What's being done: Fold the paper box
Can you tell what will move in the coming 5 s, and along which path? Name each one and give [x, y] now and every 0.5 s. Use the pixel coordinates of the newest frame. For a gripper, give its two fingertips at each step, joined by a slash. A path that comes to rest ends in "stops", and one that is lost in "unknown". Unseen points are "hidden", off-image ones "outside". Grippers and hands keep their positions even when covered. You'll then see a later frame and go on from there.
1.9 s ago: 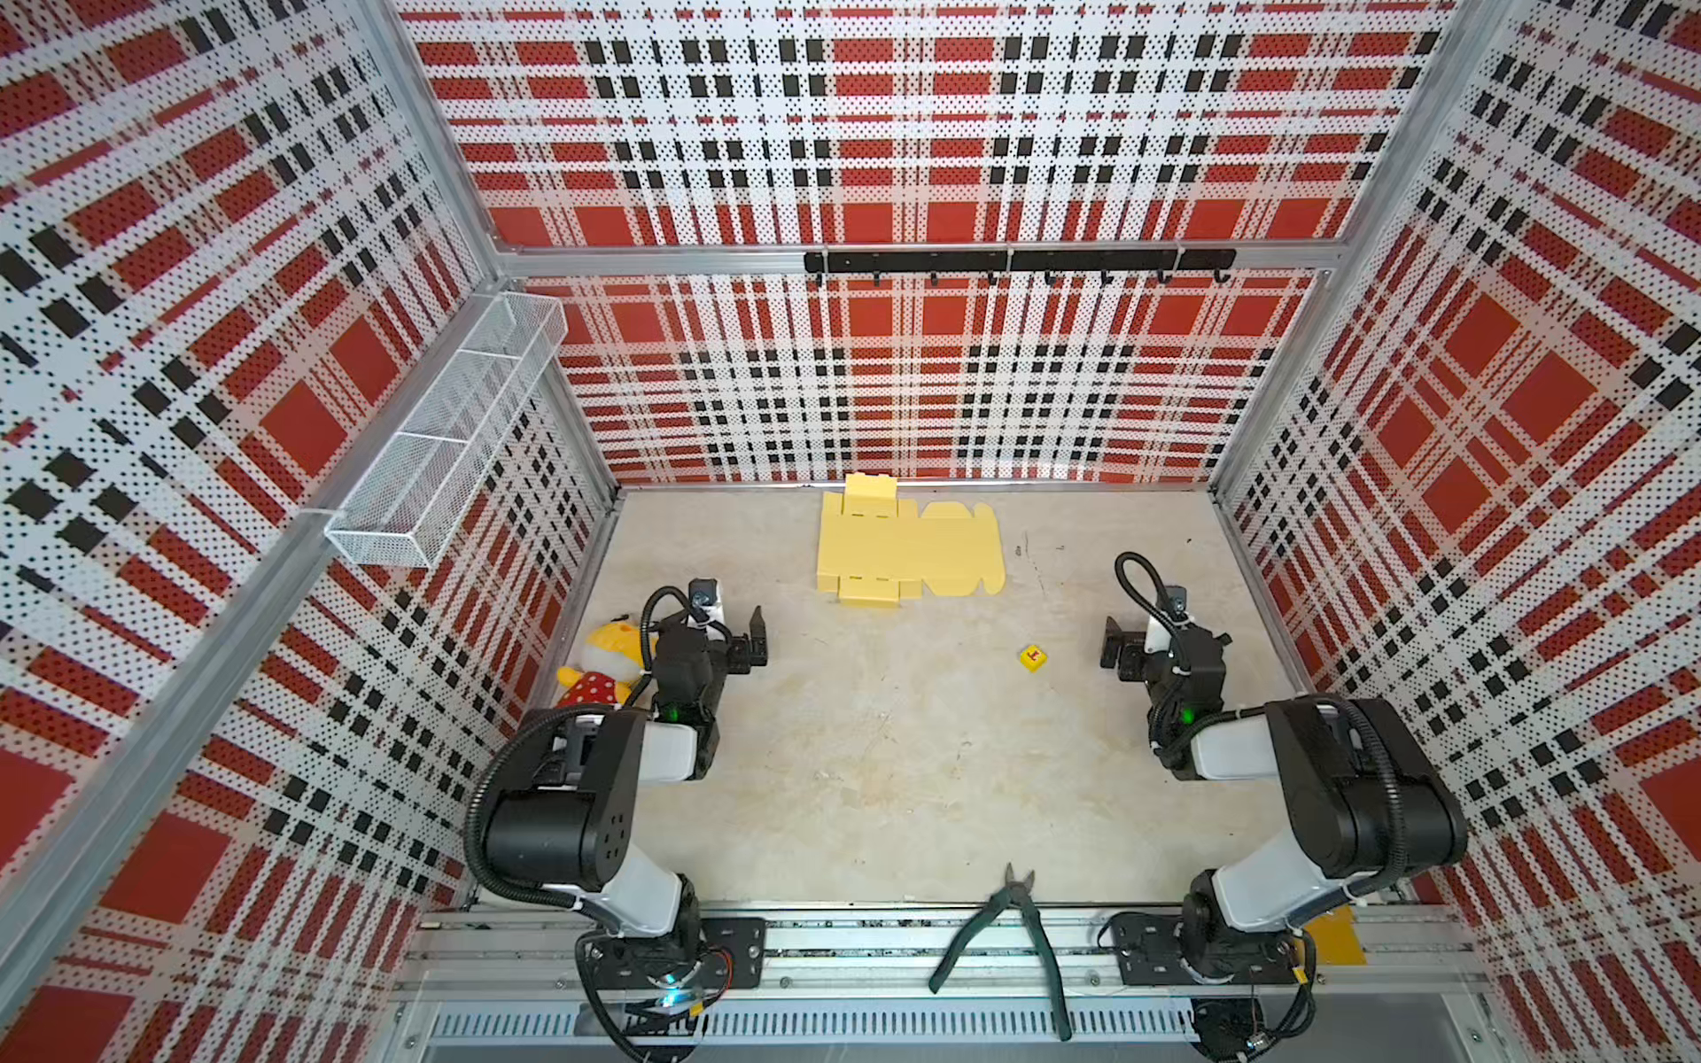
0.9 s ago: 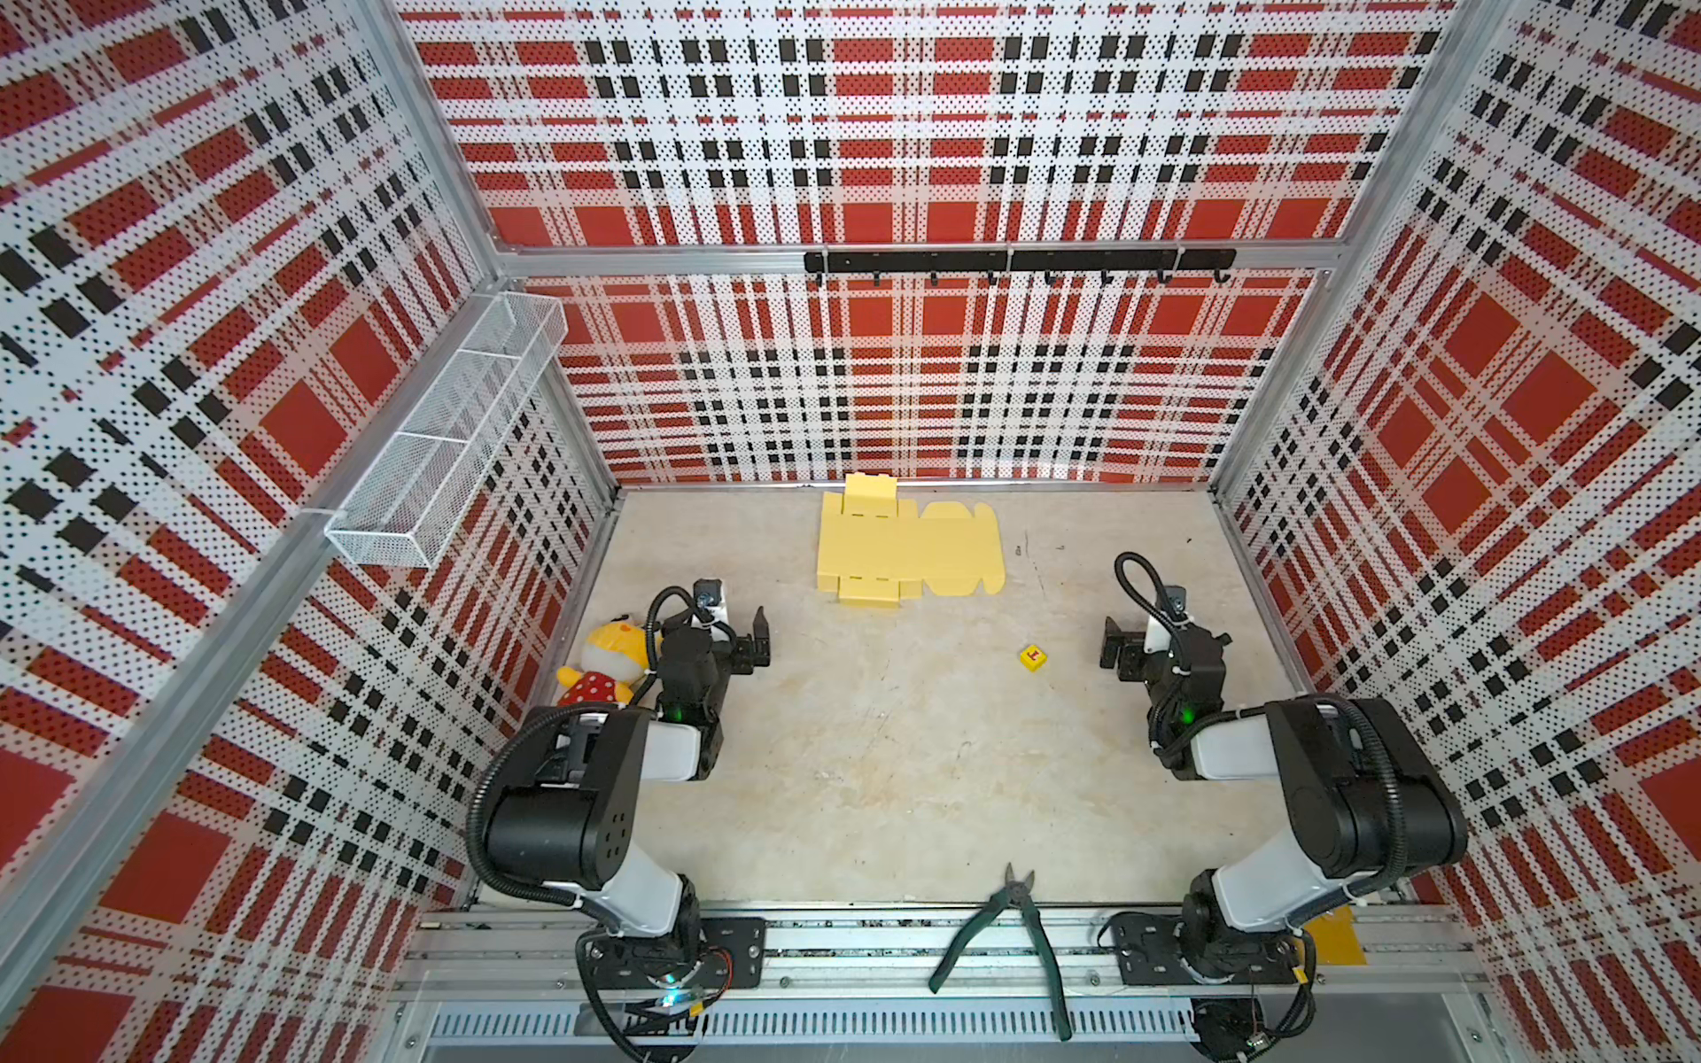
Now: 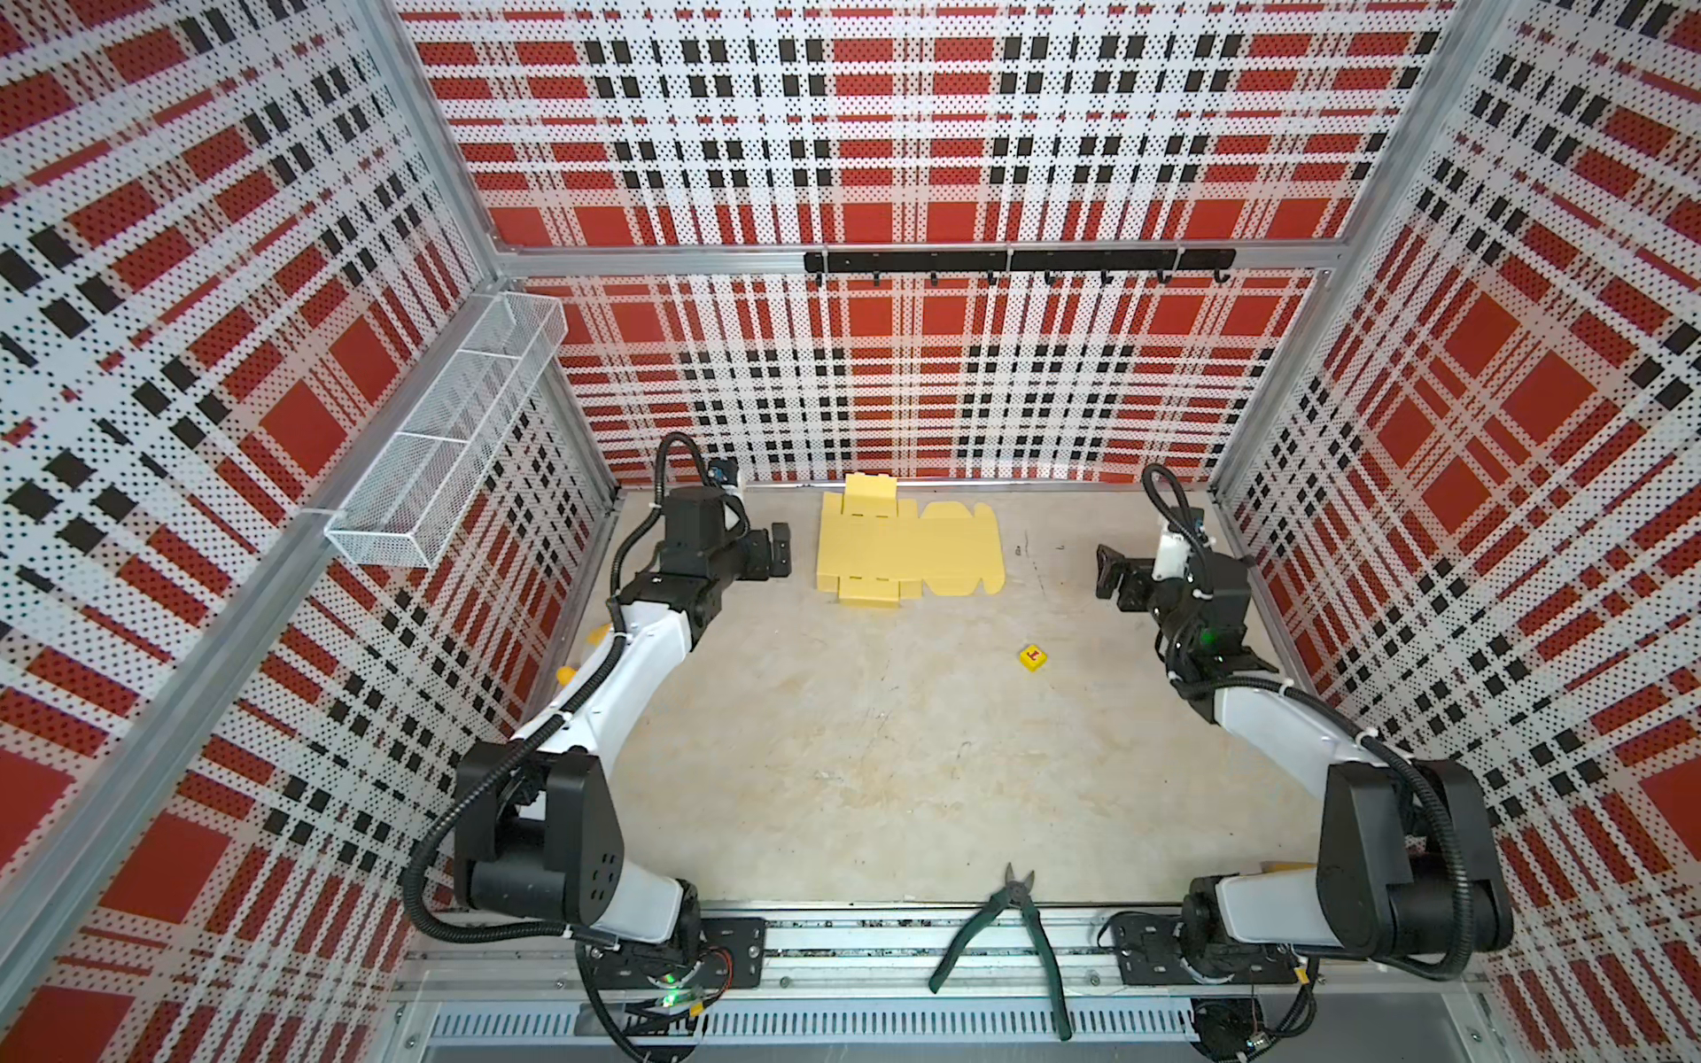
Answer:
yellow paper box blank: [901, 545] [901, 545] [901, 545] [895, 546] [892, 572] [893, 624] [885, 667] stops
robot's left gripper: [721, 533]/[784, 535] [715, 595]/[772, 580] [713, 588]/[768, 571] [708, 590]/[763, 571] [707, 590]/[762, 570] [712, 589]/[766, 570] [732, 594]/[786, 581] [784, 616]/[831, 608] [805, 624]/[839, 616] [814, 626]/[836, 620] [811, 632]/[827, 629]
robot's right gripper: [1098, 549]/[1160, 550] [968, 545]/[1015, 549] [931, 533]/[971, 548] [906, 558]/[945, 573] [877, 611]/[916, 619] [843, 691]/[881, 689] [870, 738]/[912, 733] [902, 718]/[941, 721] stops

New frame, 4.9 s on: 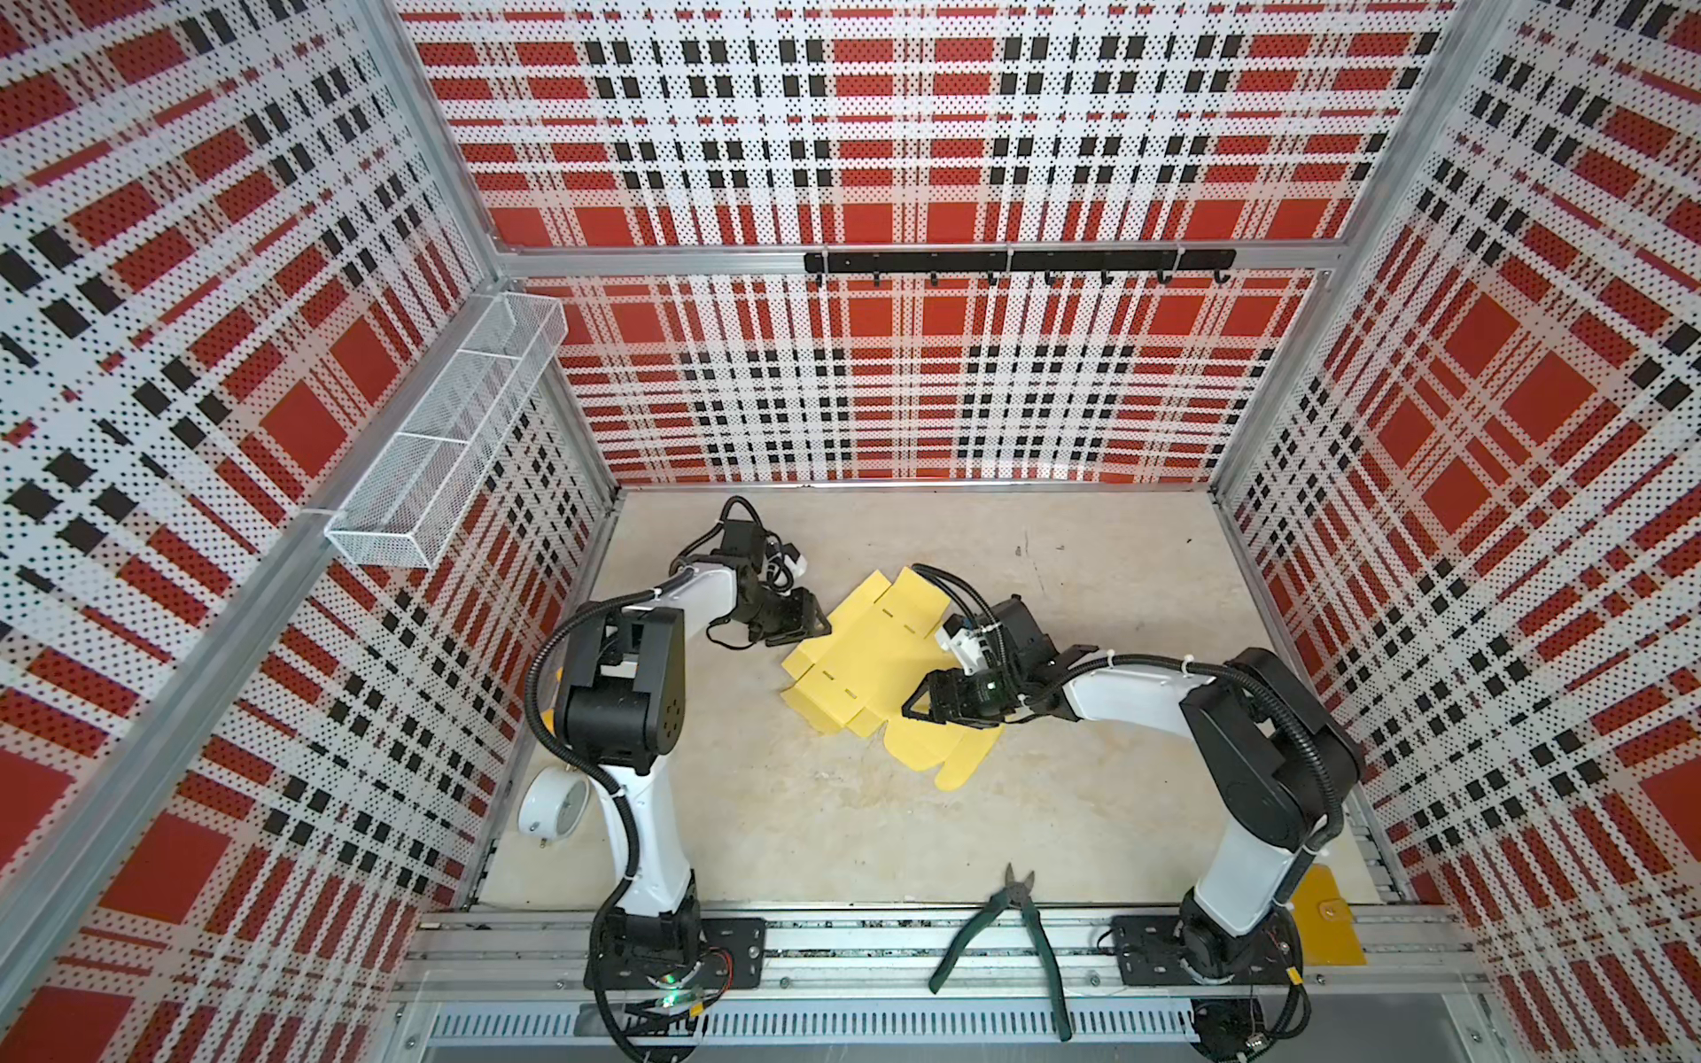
yellow paper box blank: [893, 670] [893, 670] [893, 670] [892, 666] [888, 648] [874, 635] [861, 622] [867, 631] stops
robot's left gripper: [812, 634]/[831, 629] [812, 629]/[822, 628] [802, 604]/[830, 606] [824, 633]/[837, 634] [827, 611]/[830, 611] [822, 555]/[824, 558] [844, 547]/[844, 551] [856, 560]/[856, 565] [864, 563]/[864, 568] [865, 563]/[865, 575] [846, 506]/[860, 539]
robot's right gripper: [905, 711]/[939, 714] [903, 707]/[937, 710] [904, 712]/[937, 715] [904, 713]/[937, 716] [906, 709]/[939, 712] [935, 616]/[974, 595] [944, 576]/[973, 529] [917, 561]/[931, 517] [911, 568]/[914, 543] [905, 573]/[905, 572] [925, 580]/[925, 579]

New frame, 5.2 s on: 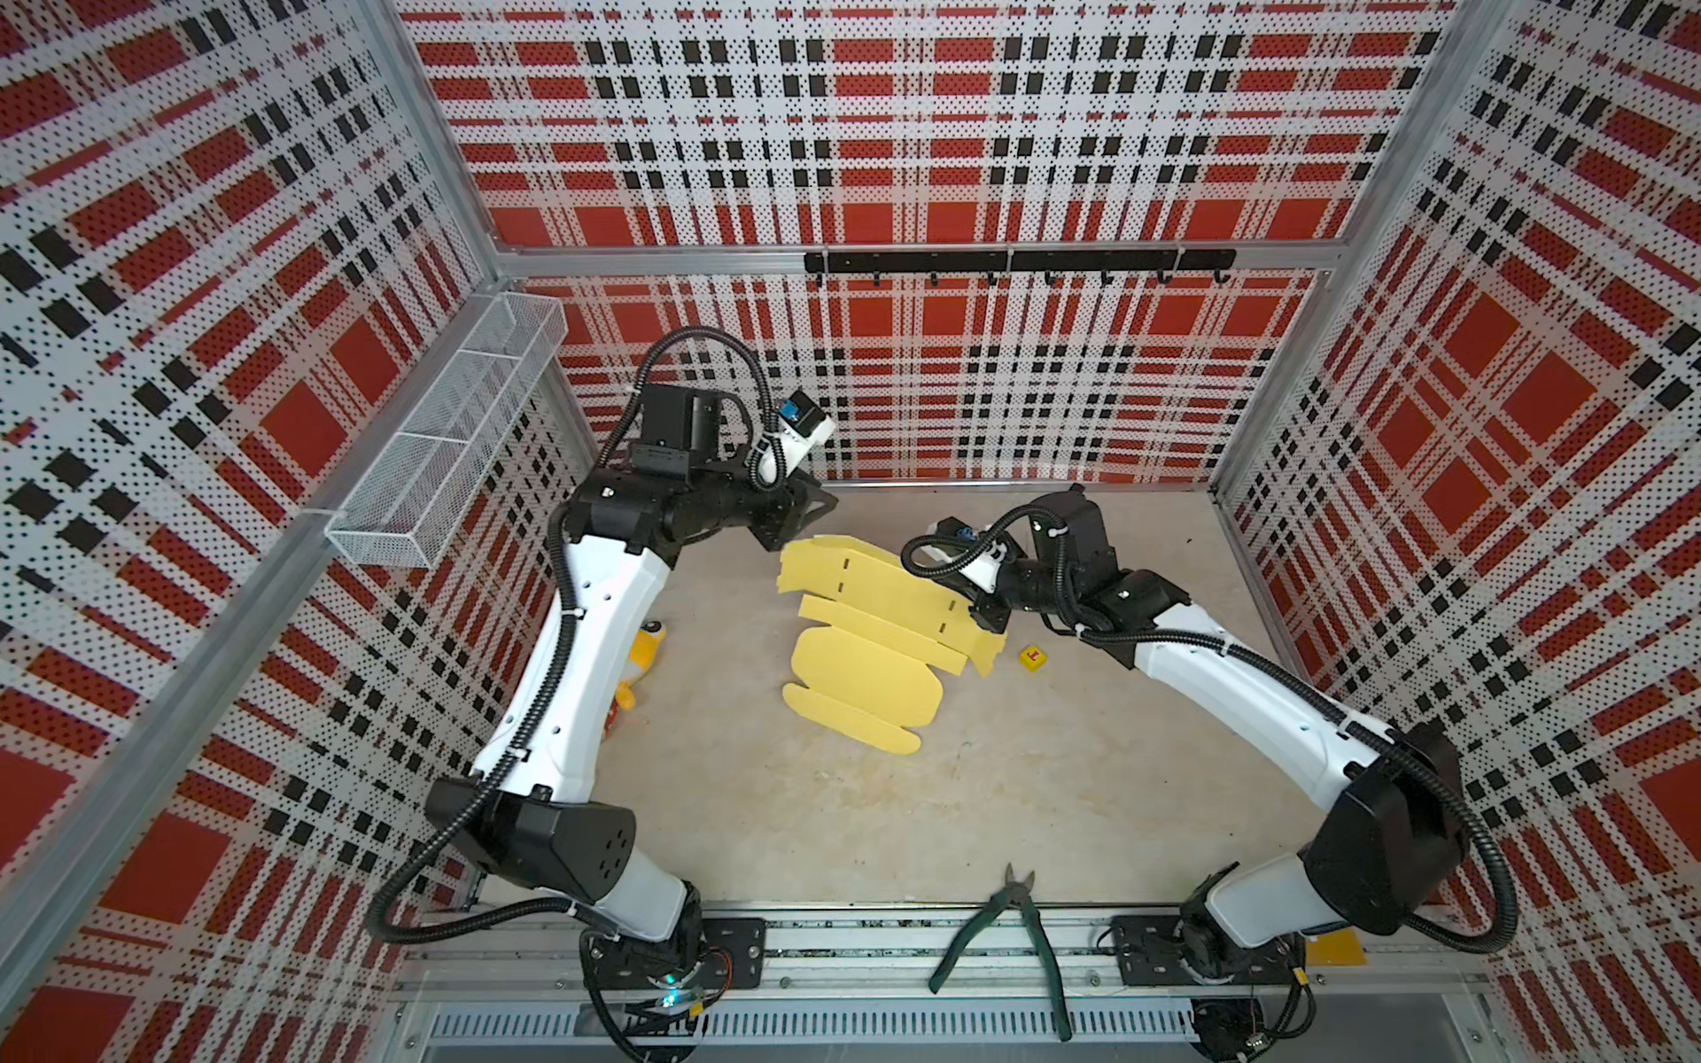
robot's left gripper: [818, 487]/[833, 503] [809, 508]/[809, 508] [833, 517]/[833, 517] [838, 539]/[838, 539] [814, 496]/[814, 496] [830, 525]/[830, 525] [842, 540]/[842, 540] [845, 537]/[845, 537] [853, 543]/[853, 543] [860, 543]/[860, 543] [806, 531]/[811, 531]
robot's right gripper: [933, 577]/[933, 576] [945, 579]/[945, 578] [931, 586]/[931, 586] [932, 580]/[932, 579] [931, 579]/[931, 579] [927, 578]/[928, 577] [926, 572]/[926, 571] [920, 576]/[920, 576] [915, 576]/[915, 576] [913, 577]/[913, 577] [969, 575]/[970, 574]

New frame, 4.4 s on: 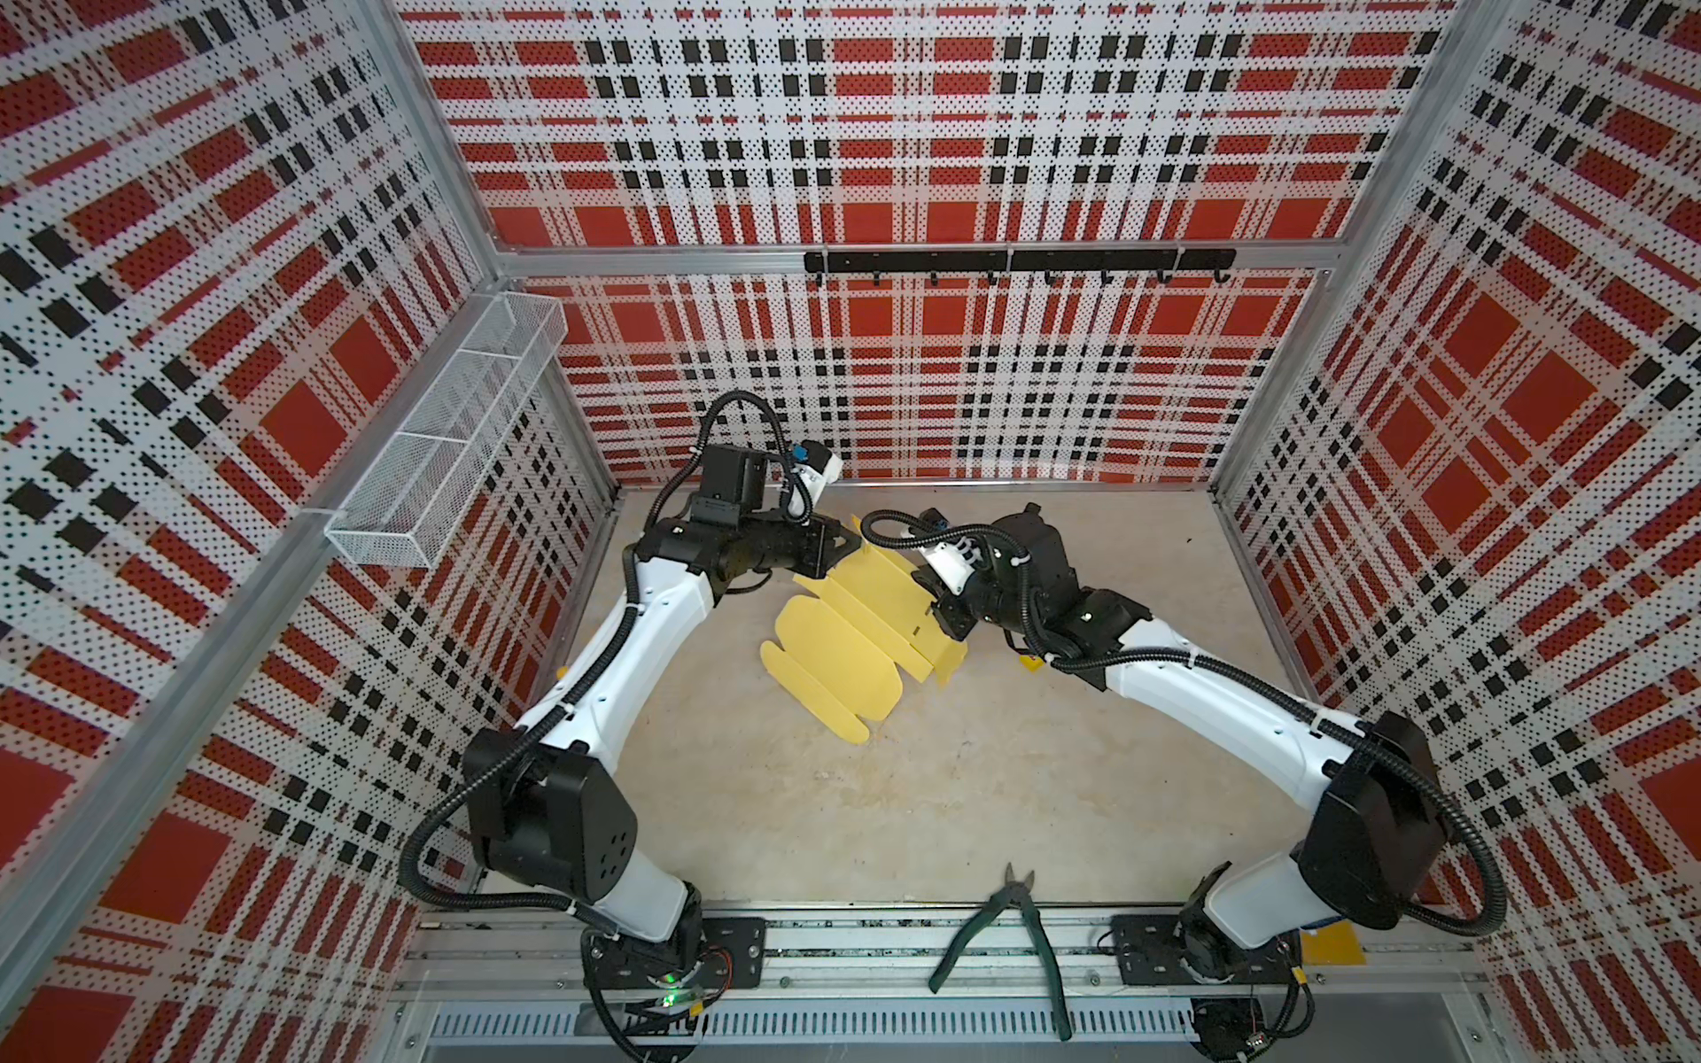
robot's left gripper: [859, 542]/[859, 542] [826, 531]/[826, 531] [799, 555]/[816, 557] [808, 588]/[835, 596] [821, 583]/[837, 590] [829, 586]/[842, 592] [856, 601]/[868, 607] [864, 609]/[876, 613] [834, 580]/[846, 584] [810, 570]/[810, 570] [837, 595]/[837, 595]
robot's right gripper: [913, 576]/[913, 576] [958, 577]/[958, 577] [970, 581]/[970, 580] [962, 588]/[963, 587] stops

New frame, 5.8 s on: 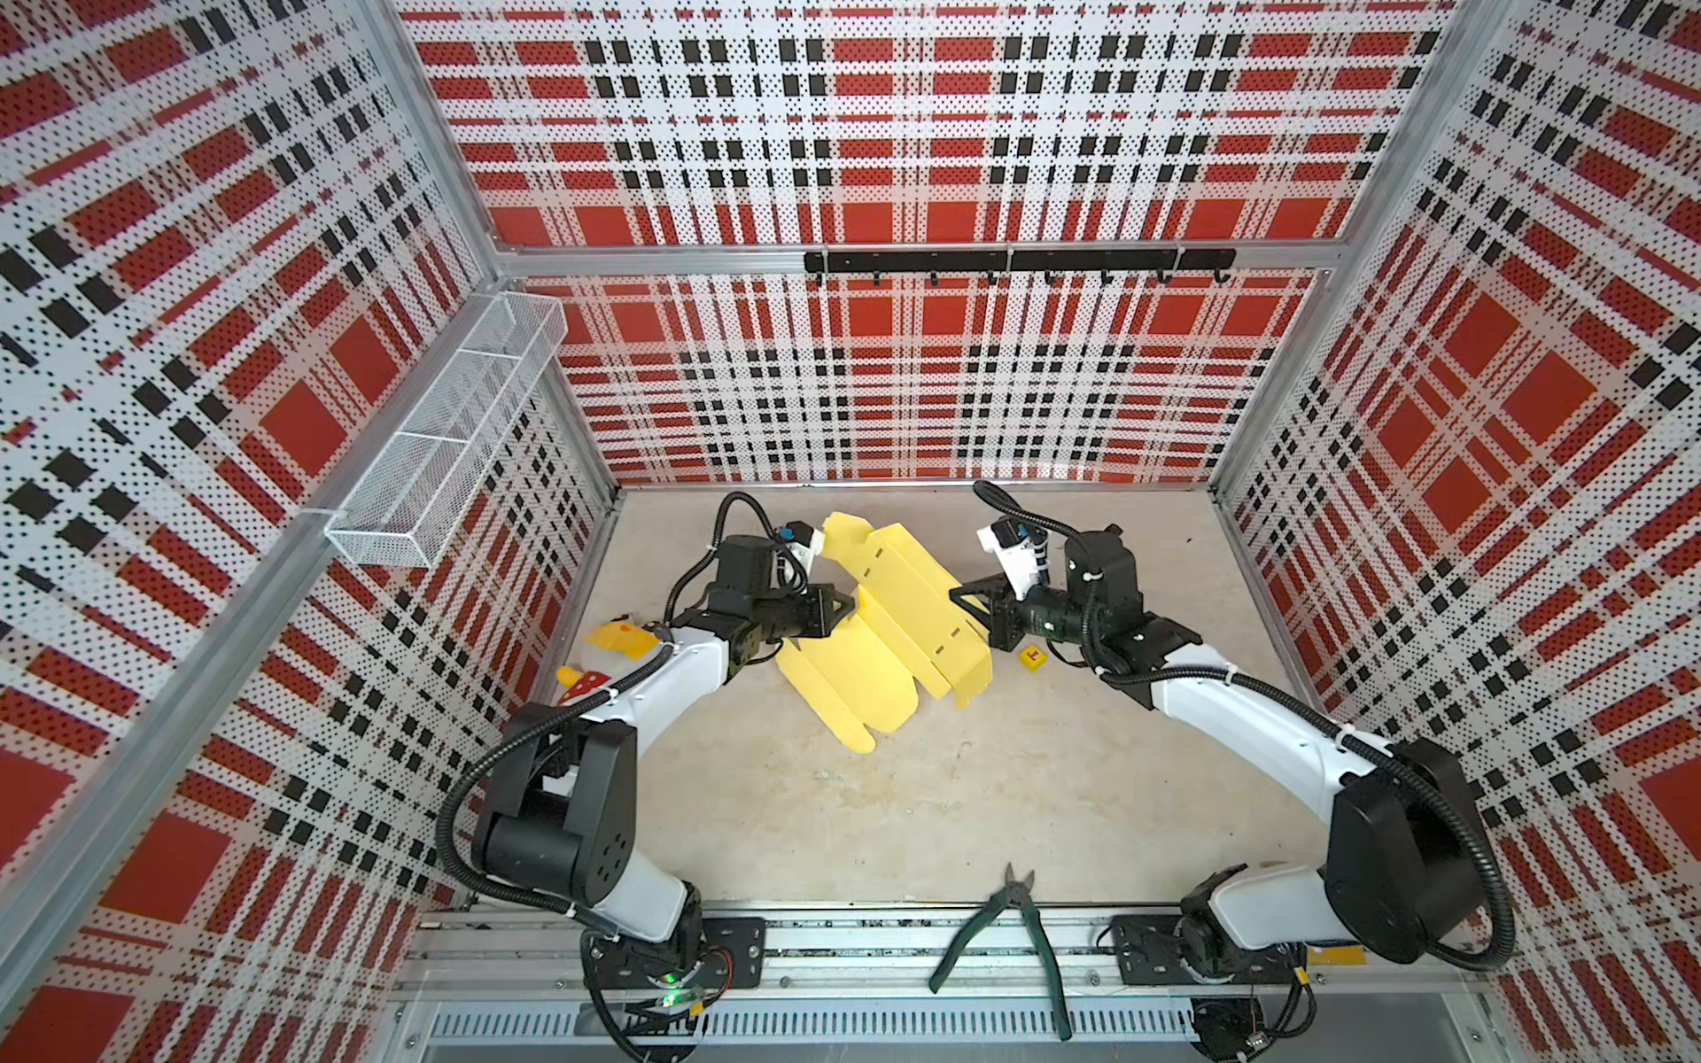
yellow paper box blank: [880, 627] [906, 672] [904, 736] [909, 707] [900, 704] [891, 702] stops
robot's left gripper: [853, 604]/[853, 604] [791, 577]/[811, 577] [763, 574]/[792, 576] [762, 570]/[793, 574] [761, 567]/[793, 574] [762, 574]/[794, 586] [775, 568]/[792, 598] [799, 589]/[808, 624] [828, 606]/[832, 640] [839, 619]/[842, 653] [851, 639]/[855, 662]
robot's right gripper: [950, 595]/[950, 595] [961, 610]/[961, 610] [937, 648]/[937, 648] [942, 629]/[942, 628] [927, 640]/[927, 639] stops

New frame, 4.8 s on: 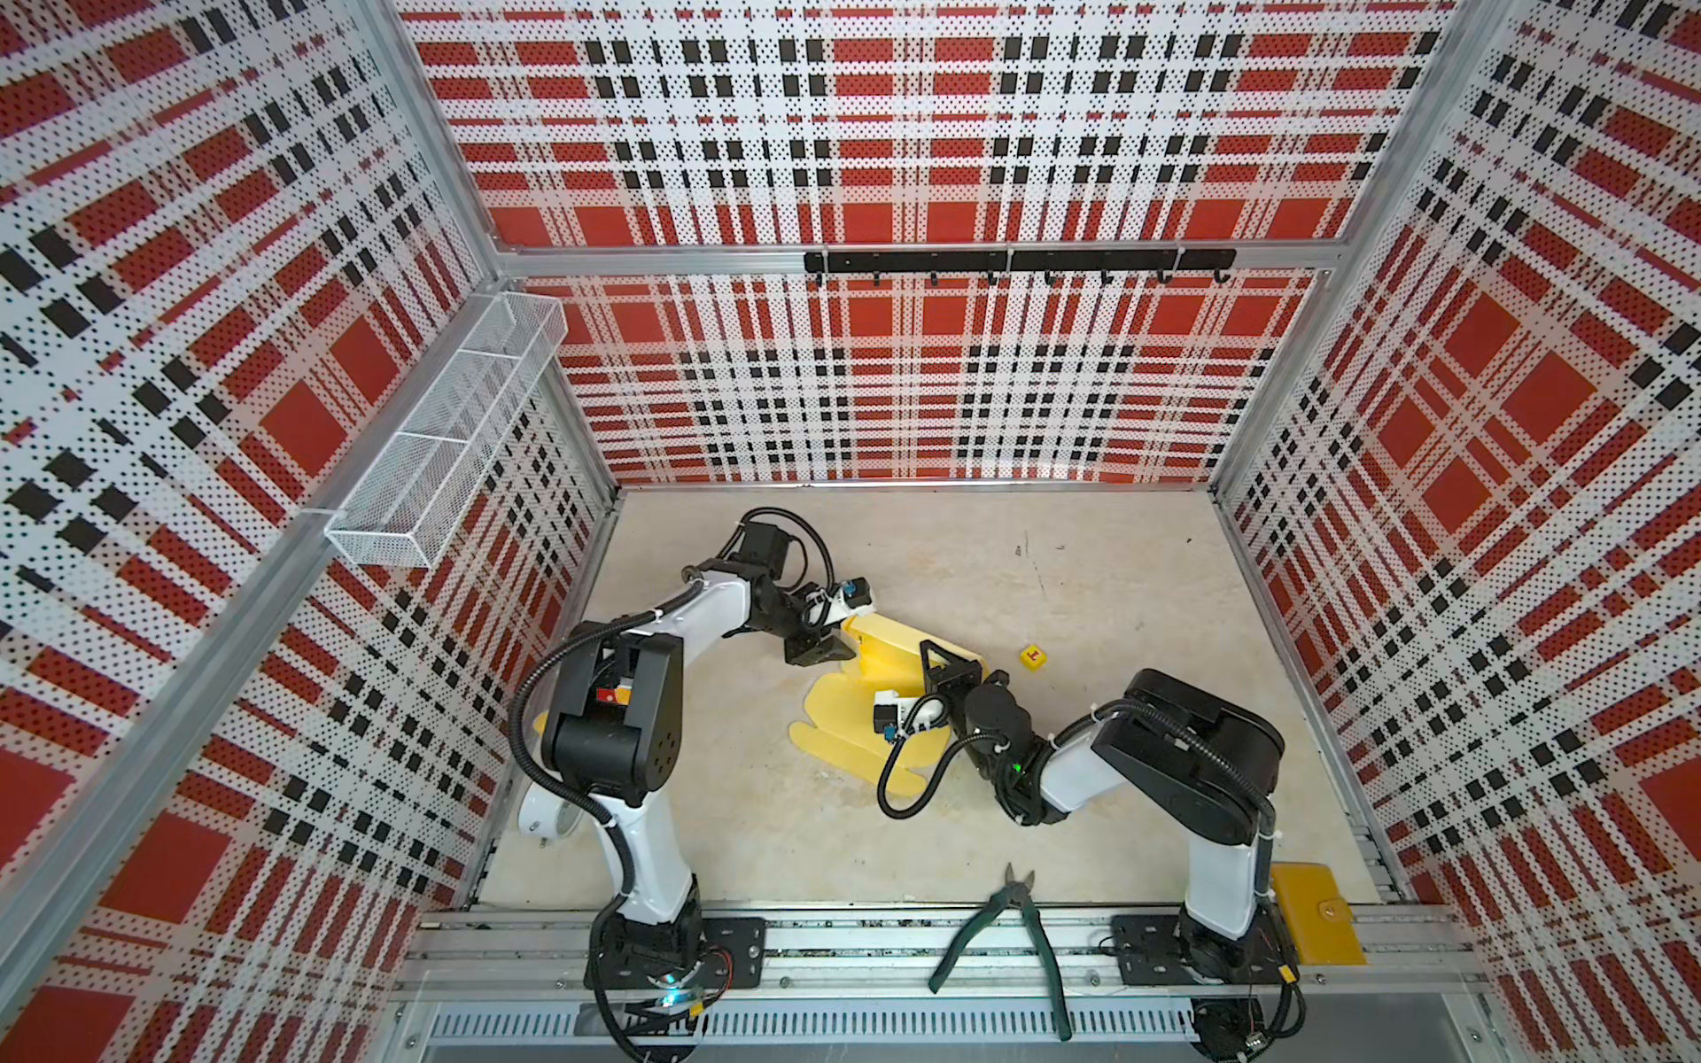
yellow paper box blank: [882, 704] [885, 699] [890, 691] [901, 676] [908, 660] [912, 652] [913, 661] [909, 694] [920, 702] stops
robot's left gripper: [851, 628]/[853, 656] [850, 634]/[855, 648] [861, 629]/[866, 640] [875, 615]/[878, 621] [894, 594]/[897, 598] [899, 577]/[901, 579] [883, 591]/[885, 593] [876, 624]/[878, 626] [891, 632]/[894, 633] stops
robot's right gripper: [924, 645]/[924, 644] [925, 644]/[925, 644] [930, 641]/[930, 641] [941, 636]/[941, 635] [951, 631]/[951, 631] [912, 657]/[914, 638] [869, 726]/[884, 678] [937, 642]/[985, 602] [917, 623]/[954, 618] [902, 613]/[931, 617] [912, 615]/[932, 622]

